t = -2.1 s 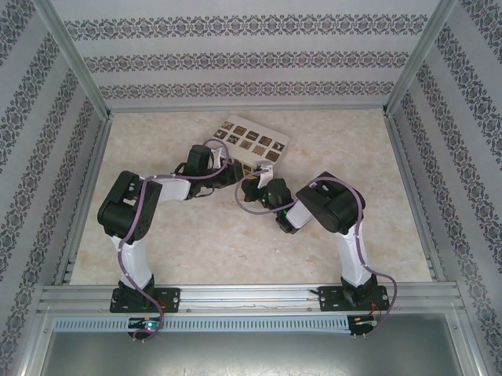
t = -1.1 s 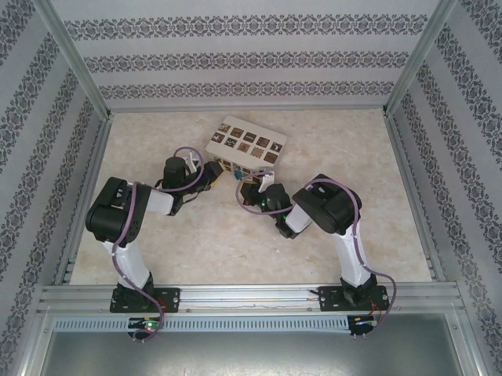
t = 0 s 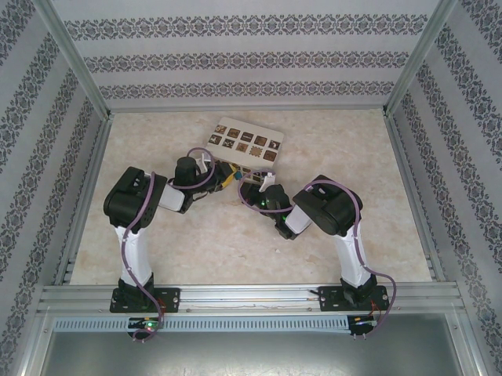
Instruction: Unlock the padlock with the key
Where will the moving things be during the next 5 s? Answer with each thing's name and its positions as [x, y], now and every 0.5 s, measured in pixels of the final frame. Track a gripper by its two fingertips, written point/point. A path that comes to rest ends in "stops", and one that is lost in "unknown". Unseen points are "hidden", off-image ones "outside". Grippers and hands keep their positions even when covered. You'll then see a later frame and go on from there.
robot's right gripper: [241, 183]/[242, 183] [241, 183]/[241, 183] [241, 182]/[241, 182] [246, 187]/[251, 188] [250, 183]/[262, 179] [245, 189]/[262, 167] [252, 191]/[258, 163] [248, 200]/[247, 171] [243, 196]/[242, 169] [242, 188]/[242, 161] [242, 185]/[242, 158]

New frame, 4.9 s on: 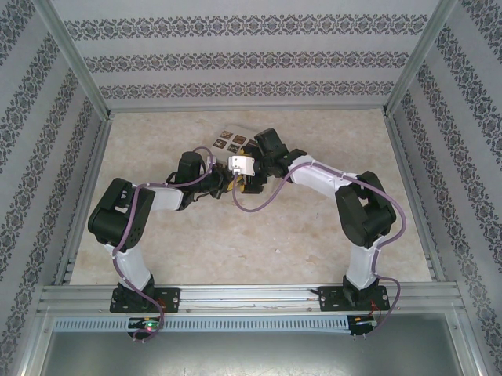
robot's right gripper: [242, 185]/[242, 159] [241, 184]/[241, 157] [244, 188]/[245, 161] [244, 198]/[246, 176] [242, 186]/[244, 177] [245, 184]/[246, 181] [244, 184]/[244, 181] [242, 181]/[243, 181] [242, 184]/[243, 183] [244, 188]/[244, 188] [250, 193]/[251, 193]

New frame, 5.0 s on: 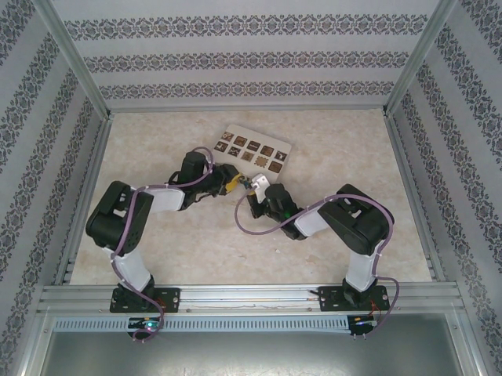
beige box with picture tiles: [251, 155] [259, 161] [260, 163] [260, 163] [260, 163] [261, 161] [257, 158] stops
small blue padlock: [246, 183] [261, 190] [260, 193] [254, 193] [254, 193] [255, 190] [259, 185] [262, 181] stops
small silver key: [250, 190] [263, 197] [259, 200] [249, 198] [249, 198] [251, 196] [255, 191] [258, 186] stops
robot's left gripper: [236, 182]/[240, 174] [213, 159]/[223, 154] [195, 149]/[211, 146] [200, 150]/[215, 144] [219, 155]/[229, 149] [224, 165]/[232, 160] [225, 171]/[231, 167] [225, 173]/[232, 169] [224, 165]/[230, 161] [245, 153]/[249, 150] [247, 160]/[251, 158]
robot's right gripper: [250, 193]/[250, 192] [262, 200]/[263, 200] [263, 204]/[264, 203] [263, 198]/[278, 195] [258, 193]/[278, 192] [261, 184]/[280, 185] [262, 170]/[281, 172] [260, 165]/[279, 167] [271, 176]/[287, 177] [265, 174]/[277, 176] [260, 173]/[271, 175]

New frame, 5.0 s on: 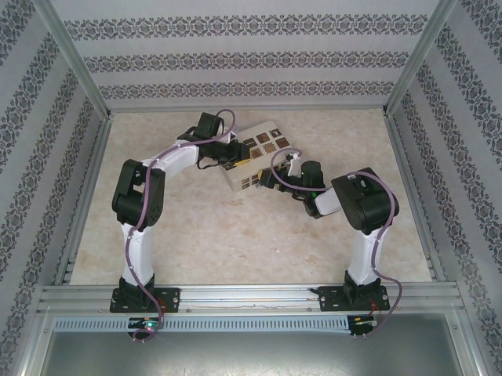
small blue padlock: [261, 182] [260, 182] [260, 183] [260, 184] [260, 185] [261, 184] [260, 183] [261, 181] [263, 179] [271, 179] [279, 178]
small silver key: [258, 186] [258, 186] [258, 188] [258, 189] [257, 190] [258, 190] [256, 188] [258, 187] [261, 186] [270, 186] [279, 186]
robot's left gripper: [247, 160]/[251, 158] [247, 160]/[250, 159] [247, 160]/[250, 159] [247, 161]/[250, 159] [247, 161]/[250, 159] [247, 160]/[250, 159] [247, 160]/[250, 159] [247, 160]/[250, 159] [247, 160]/[250, 158] [247, 159]/[251, 157] [230, 149]/[237, 146]
robot's right gripper: [260, 173]/[271, 175] [257, 175]/[265, 175] [258, 175]/[263, 175] [259, 179]/[263, 179] [262, 179]/[264, 179] [262, 178]/[263, 178] [262, 177]/[263, 177] [264, 176]/[265, 176] [268, 173]/[268, 173] [274, 168]/[274, 168] [289, 166]/[289, 166]

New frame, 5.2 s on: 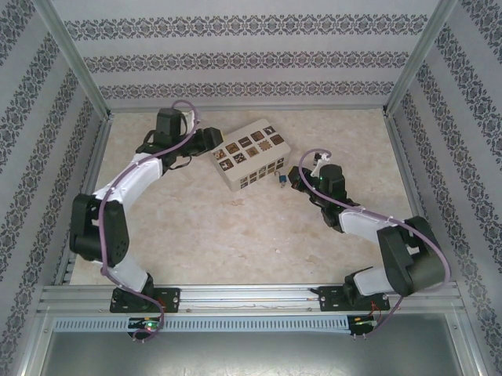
small blue padlock: [282, 178] hidden hidden hidden hidden hidden hidden [278, 215] stops
small silver key: [283, 186] hidden hidden hidden hidden hidden hidden [282, 224] stops
robot's left gripper: [215, 142]/[223, 138] [190, 152]/[201, 148] [186, 153]/[197, 149] [186, 153]/[197, 148] [182, 152]/[192, 147] [177, 152]/[187, 146] [166, 153]/[177, 145] [128, 157]/[146, 145] [110, 179]/[135, 164] [117, 189]/[142, 176] [127, 182]/[152, 173]
robot's right gripper: [290, 169]/[292, 170] [277, 181]/[290, 180] [277, 184]/[289, 182] [280, 183]/[288, 181] [286, 189]/[291, 188] [280, 218]/[285, 216] [280, 212]/[295, 209] [318, 182]/[344, 185] [339, 178]/[367, 185] [332, 174]/[359, 178] [331, 171]/[358, 174]

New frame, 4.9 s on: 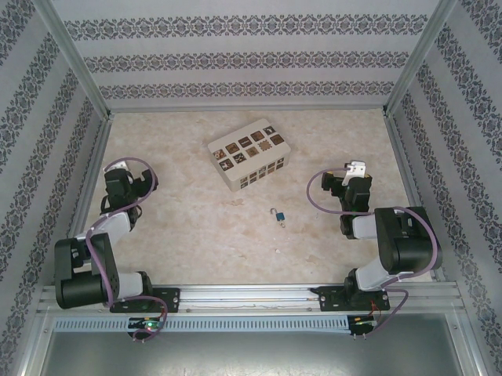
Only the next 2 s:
robot's left gripper: [123, 184]/[148, 174] [142, 180]/[167, 177] [147, 179]/[172, 178] [148, 174]/[174, 174] [149, 175]/[175, 175]

